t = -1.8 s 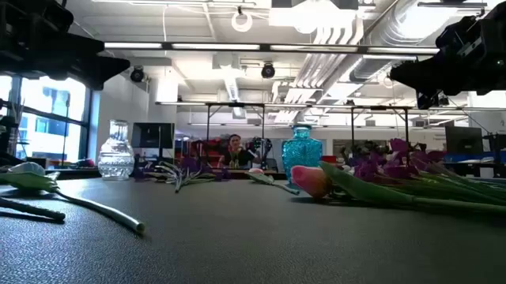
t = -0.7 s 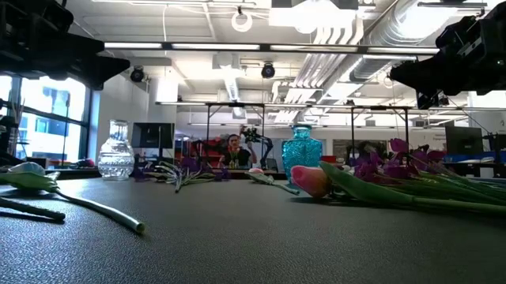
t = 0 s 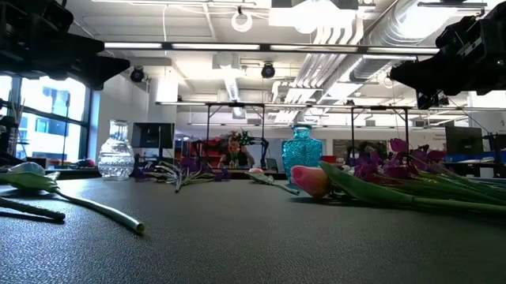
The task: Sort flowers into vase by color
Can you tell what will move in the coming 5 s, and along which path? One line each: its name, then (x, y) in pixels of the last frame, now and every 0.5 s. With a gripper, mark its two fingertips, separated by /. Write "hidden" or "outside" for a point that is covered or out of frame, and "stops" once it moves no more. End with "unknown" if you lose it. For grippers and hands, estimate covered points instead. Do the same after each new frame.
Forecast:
purple iris bunch: hidden hidden hidden hidden hidden hidden hidden hidden hidden (378, 146) (359, 77)
white tulip: hidden hidden hidden hidden hidden hidden hidden hidden hidden (338, 160) (317, 94)
right gripper: (389, 77)/(391, 71) (389, 77)/(391, 71) (389, 77)/(391, 71) (389, 76)/(391, 70) (387, 77)/(389, 71) (378, 92)/(378, 86) (393, 133)/(379, 129) (419, 163)/(395, 162) (417, 174)/(410, 172) (406, 144)/(400, 143) (373, 90)/(368, 86)

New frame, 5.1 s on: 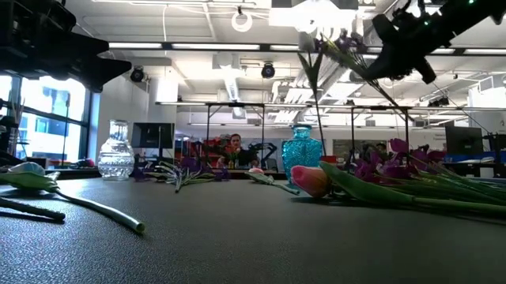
purple iris bunch: (356, 63) (348, 43) (328, 28) (320, 46) (312, 64) (303, 79) (296, 79) (300, 79) stops
white tulip: (313, 80) (289, 180) (278, 182) stops
left gripper: (109, 46)/(132, 65) (109, 46)/(132, 65) (109, 46)/(132, 65) (109, 46)/(132, 65) (109, 46)/(132, 65) (109, 45)/(132, 65) (110, 35)/(132, 59) (120, 13)/(139, 39) (161, 78)/(175, 76) (192, 113)/(204, 107) (220, 140)/(231, 137)
right gripper: (366, 79)/(362, 75) (360, 60)/(357, 54) (326, 49)/(323, 44) (316, 61)/(314, 55) (307, 73)/(305, 67) (306, 80)/(303, 74) (333, 76)/(321, 68) (319, 83)/(309, 75) (323, 70)/(314, 61) (329, 68)/(320, 58) (336, 67)/(327, 57)

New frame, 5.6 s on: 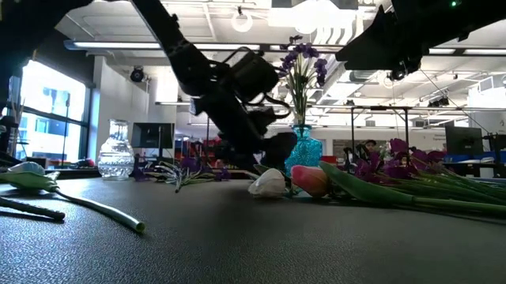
pink tulip: (261, 178) (248, 178) (247, 179) (247, 179) (247, 179) (244, 177) (241, 122) (212, 79) (167, 46) (130, 22) (126, 35)
left gripper: (255, 174)/(264, 174) (247, 169)/(259, 170) (241, 168)/(257, 168) (236, 170)/(256, 168) (236, 179)/(256, 177) (241, 182)/(251, 182) (244, 128)/(251, 126) (216, 84)/(221, 82) (167, 48)/(172, 46) (127, 21)/(132, 20) (124, 34)/(130, 32)

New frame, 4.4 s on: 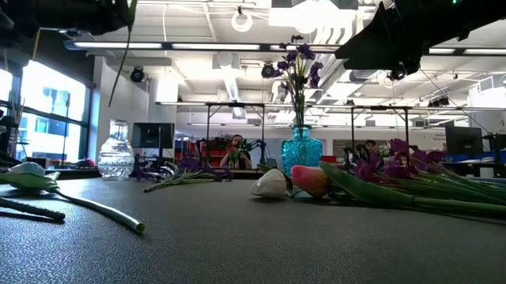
pink tulip: (130, 20) (127, 33) (128, 49) (132, 67) (135, 81) (134, 92) (140, 96) stops
left gripper: (127, 19)/(132, 17) (124, 31)/(130, 30) (126, 43)/(133, 41) (131, 53)/(138, 51) (132, 58)/(141, 56) (130, 54)/(140, 50) (126, 22)/(139, 22) (158, 9)/(170, 9) outside outside outside
right gripper: (342, 65)/(334, 54) (342, 65)/(334, 54) (343, 63)/(335, 51) (345, 60)/(336, 47) stops

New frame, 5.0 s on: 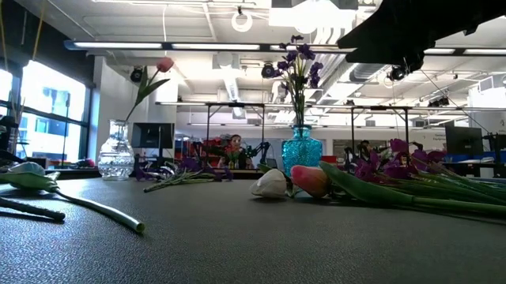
white tulip: (278, 182) (278, 182) (278, 182) (278, 182) (278, 182) (278, 182) (278, 182) (278, 182) (278, 182) (278, 182) (267, 182)
magenta flower bunch: (427, 177) (427, 177) (427, 177) (427, 177) (427, 177) (427, 177) (427, 177) (427, 177) (427, 177) (424, 174) (381, 76)
pink tulip: (372, 189) (372, 189) (372, 189) (372, 189) (372, 189) (372, 189) (372, 189) (372, 189) (372, 189) (372, 189) (352, 190)
left gripper: outside outside (128, 5)/(134, 3) (107, 44)/(112, 42) (85, 85)/(89, 83) (83, 104)/(87, 101) (84, 111)/(89, 108) (90, 111)/(95, 107) (94, 109)/(100, 105) (100, 105)/(105, 101) (110, 98)/(115, 94)
right gripper: (345, 59)/(337, 44) (342, 83)/(338, 69) (336, 84)/(333, 75) (335, 83)/(330, 79) (323, 133)/(314, 127) (327, 151)/(316, 144) (371, 141)/(364, 137) outside (502, 207)/(487, 196) (498, 204)/(485, 197) (407, 96)/(401, 89)

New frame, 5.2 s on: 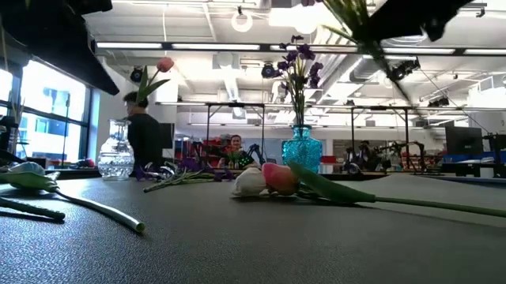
magenta flower bunch: (360, 28) (332, 12) (304, 51) (299, 66) (308, 65) (332, 74) (362, 92) (392, 100) (423, 95) (423, 131) (423, 168)
left gripper: (114, 95)/(119, 91) (135, 82)/(140, 79) (142, 76)/(146, 72) (142, 76)/(146, 72) (145, 76)/(150, 71) (150, 84)/(157, 80) (156, 98)/(165, 95) (189, 94)/(198, 88) (263, 63)/(269, 50) (290, 118)/(304, 109) (317, 172)/(339, 168)
right gripper: (363, 42)/(359, 35) (330, 11)/(327, 6) (304, 62)/(301, 55) (297, 74)/(295, 67) (311, 52)/(306, 44) (333, 50)/(327, 41) (352, 70)/(349, 62) (363, 82)/(361, 74) outside outside outside

